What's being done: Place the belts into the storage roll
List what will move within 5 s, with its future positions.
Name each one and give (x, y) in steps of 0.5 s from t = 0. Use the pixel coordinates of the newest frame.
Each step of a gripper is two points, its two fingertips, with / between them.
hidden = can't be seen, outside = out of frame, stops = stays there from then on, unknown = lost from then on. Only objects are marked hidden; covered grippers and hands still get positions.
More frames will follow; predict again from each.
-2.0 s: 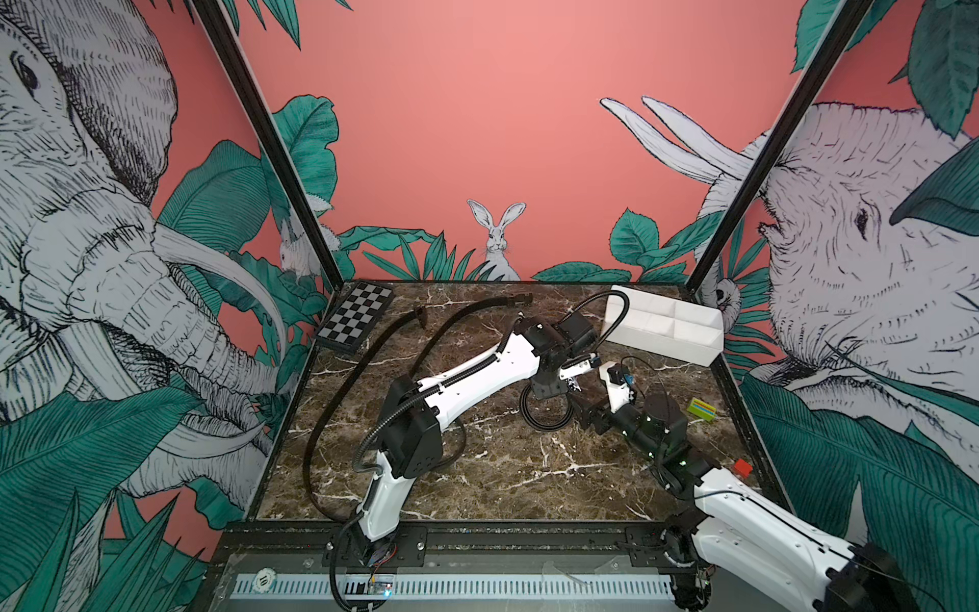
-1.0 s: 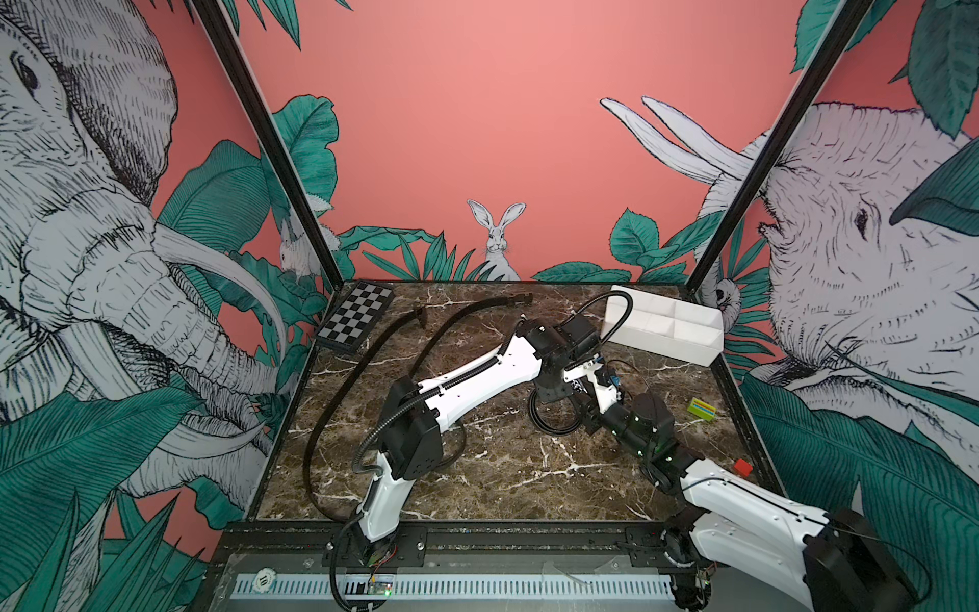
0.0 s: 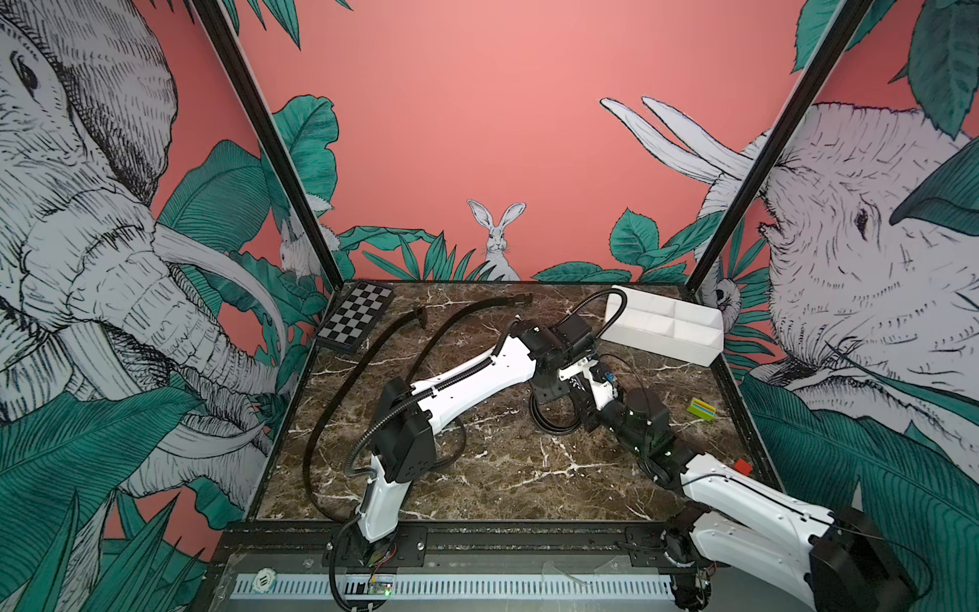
tightly rolled black belt: (557, 409) (570, 406) (585, 379) (601, 320) (621, 297) (666, 302) (693, 317) (682, 304) (663, 284) (652, 287) (646, 295)
left gripper: (546, 404)/(558, 396) (543, 391)/(557, 376) (533, 388)/(547, 368) (514, 402)/(526, 380) (512, 407)/(523, 386) (513, 406)/(525, 385) (518, 404)/(530, 383) (519, 400)/(531, 379) (519, 396)/(531, 376) stops
right gripper: (577, 416)/(584, 409) (586, 414)/(593, 408) (598, 388)/(604, 382) (610, 327)/(616, 321) (623, 305)/(629, 299) (663, 308)/(669, 302) (689, 322)/(695, 315) (682, 311)/(687, 304) (668, 294)/(673, 287) (655, 296)/(659, 288) (643, 303)/(648, 293)

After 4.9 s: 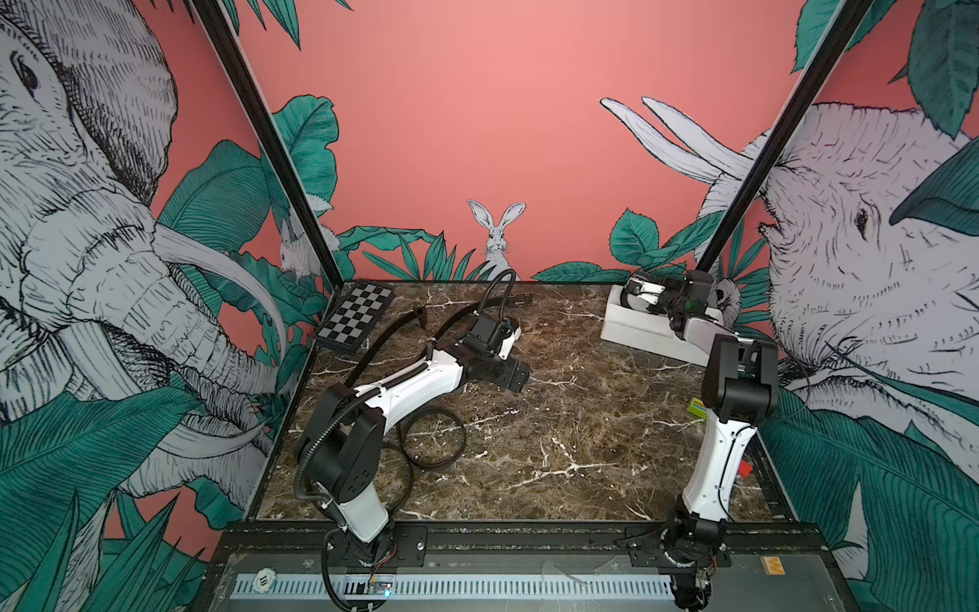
long dark leather belt: (447, 384) (447, 384) (447, 384) (447, 384) (447, 384) (472, 383) (488, 382) (488, 382) (495, 390) (510, 402) (514, 402)
left gripper: (517, 392)/(529, 370) (517, 390)/(529, 369) (517, 387)/(529, 366) (498, 409)/(506, 386) (479, 430)/(482, 405) (529, 432)/(534, 409) (535, 415)/(539, 393) (481, 381)/(482, 359) (467, 369)/(470, 351) (496, 372)/(503, 356) (499, 397)/(505, 379)
right gripper: (644, 301)/(649, 292) (641, 308)/(646, 298) (639, 309)/(646, 295) (609, 343)/(608, 325) (578, 376)/(571, 355) (589, 395)/(583, 373) (578, 417)/(573, 396) (547, 436)/(541, 417) (544, 446)/(536, 430) (544, 457)/(535, 441) (535, 425)/(526, 406)

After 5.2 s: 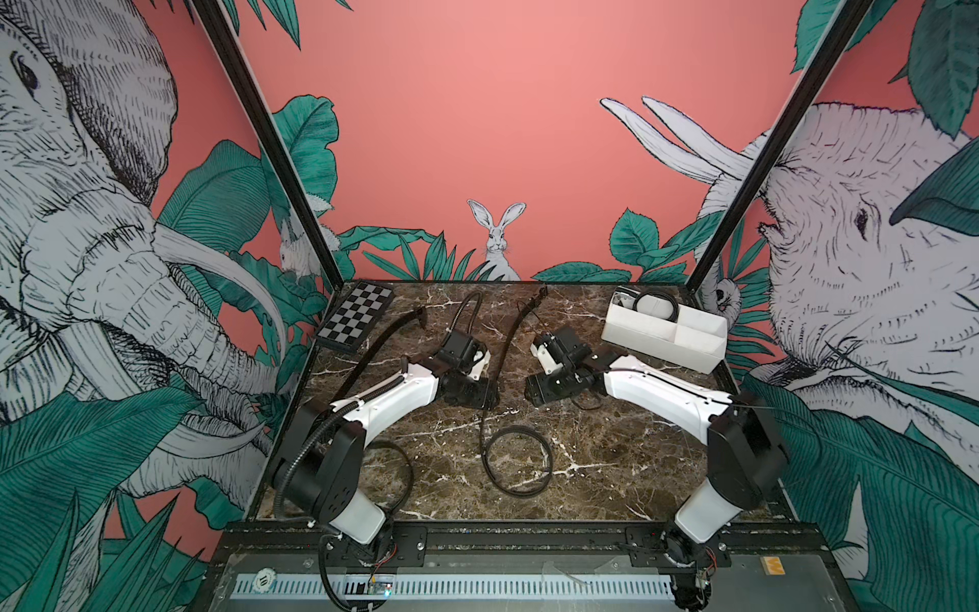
long dark leather belt: (514, 402) (514, 402) (510, 404) (512, 399) (517, 400) (524, 398) (532, 401) (538, 397) (533, 379) (526, 394) (521, 416)
left gripper: (493, 410)/(499, 392) (493, 453)/(502, 438) (482, 450)/(490, 440) (468, 425)/(476, 420) (471, 406)/(479, 401) (473, 400)/(480, 396) (474, 393)/(481, 388) (473, 385)/(481, 379) (468, 373)/(475, 367) (462, 363)/(470, 356) (469, 359)/(477, 353)
right gripper: (532, 404)/(525, 384) (502, 373)/(496, 360) (512, 382)/(506, 370) (541, 405)/(535, 395) (551, 432)/(545, 422) (573, 436)/(569, 425) (567, 455)/(560, 441) (565, 454)/(558, 438) (569, 411)/(563, 397) (553, 426)/(545, 412) (546, 453)/(538, 435)

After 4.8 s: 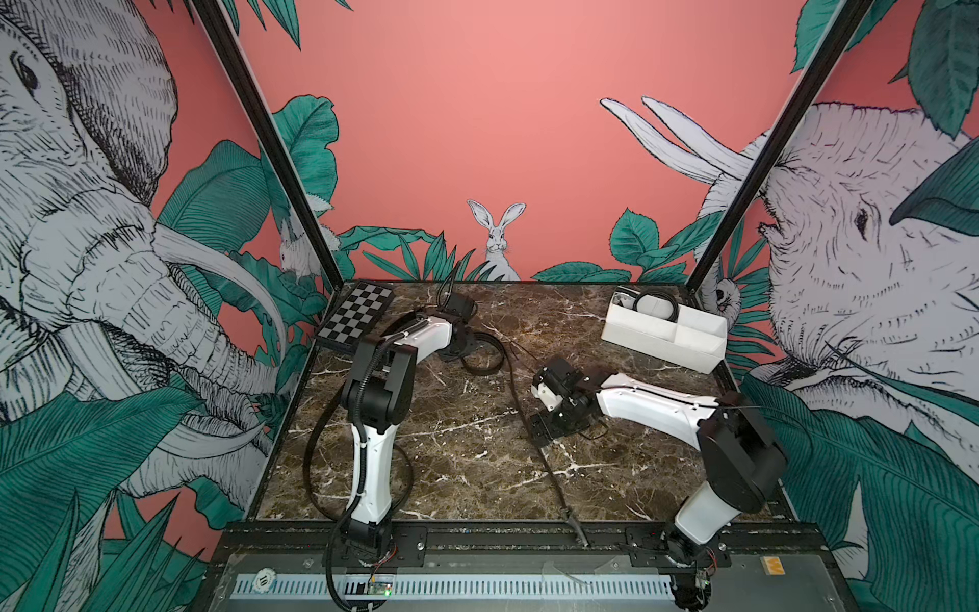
long dark leather belt: (519, 415) (525, 418) (540, 419) (546, 421) (546, 421) (545, 421) (543, 421) (540, 419) (527, 413) stops
left gripper: (460, 358)/(468, 352) (482, 360)/(489, 353) (501, 366)/(509, 360) (510, 369)/(518, 363) (513, 371)/(521, 363) (529, 391)/(539, 377) (561, 430)/(574, 412) (552, 431)/(565, 413) (508, 430)/(523, 415) (532, 433)/(545, 418) (530, 438)/(542, 427)
right gripper: (540, 444)/(531, 427) (555, 468)/(549, 448) (555, 421)/(549, 405) (556, 363)/(551, 349) (556, 365)/(550, 353) (558, 365)/(552, 355) (560, 364)/(554, 355) (562, 364)/(556, 355) (567, 372)/(561, 363) stops

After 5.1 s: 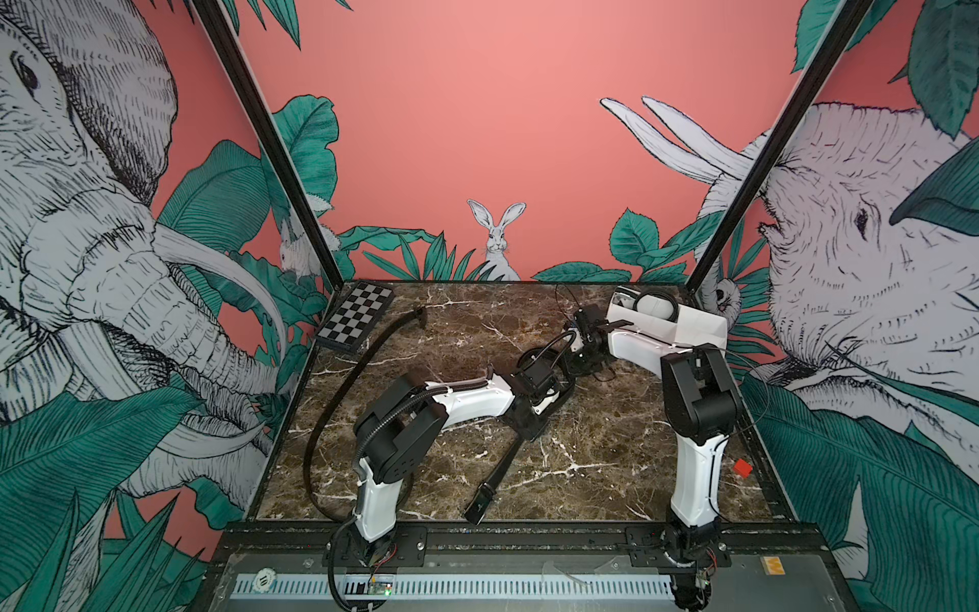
long dark leather belt: (529, 412) (530, 390) (540, 389) (541, 398) (537, 404) (532, 409) (525, 425) (522, 427) (524, 424) (529, 419) (533, 418)
left gripper: (529, 439)/(541, 428) (507, 401)/(516, 395) (505, 403)/(515, 393) (512, 414)/(522, 396) (529, 419)/(534, 399) (514, 413)/(522, 401) (498, 425)/(508, 419) (496, 430)/(505, 424) (495, 426)/(504, 420) (492, 417)/(501, 411) (492, 414)/(501, 408)
right gripper: (572, 375)/(566, 366) (576, 390)/(570, 381) (574, 402)/(568, 392) (567, 407)/(561, 397) (558, 416)/(554, 405) (558, 424)/(552, 413) (556, 415)/(550, 399) (534, 377)/(530, 364) (541, 381)/(536, 372) (573, 384)/(569, 375) (593, 396)/(588, 386)

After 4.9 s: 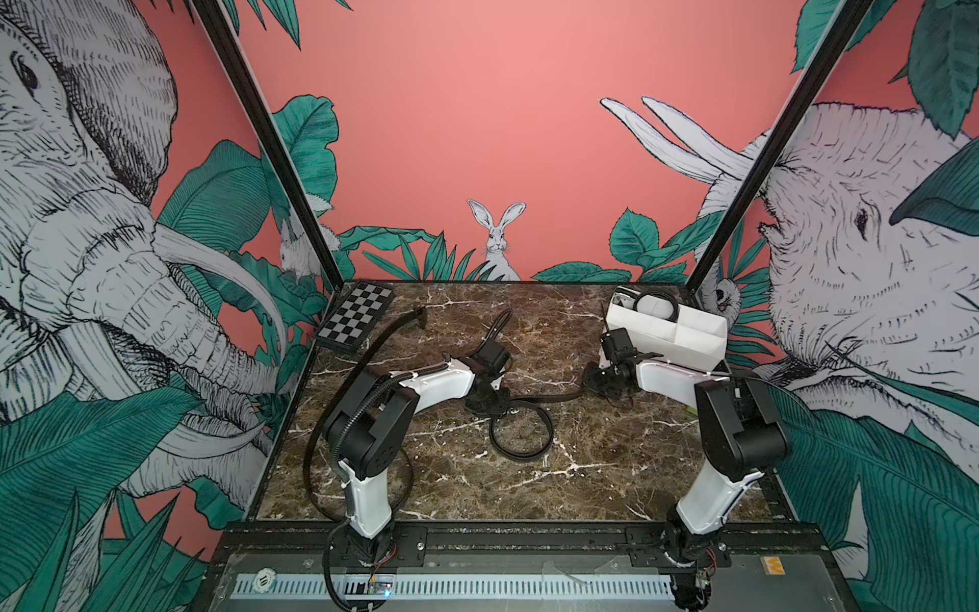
long dark leather belt: (532, 419) (537, 413) (528, 389) (516, 382) (517, 386) (519, 389) (529, 393) (535, 387) (538, 395) (524, 387) (522, 387)
left gripper: (491, 416)/(500, 410) (494, 405)/(503, 399) (485, 392)/(494, 387) (477, 393)/(486, 389) (473, 389)/(483, 385) (470, 386)/(479, 381) (480, 384)/(489, 379) (483, 378)/(493, 373) (488, 372)/(497, 367) stops
right gripper: (590, 392)/(586, 382) (601, 412)/(597, 402) (590, 402)/(586, 392) (552, 381)/(546, 369) (553, 383)/(546, 372) (554, 386)/(546, 375) (578, 399)/(572, 389) (595, 401)/(589, 390) (580, 428)/(574, 416) (556, 382)/(551, 363) (540, 373)/(535, 358)

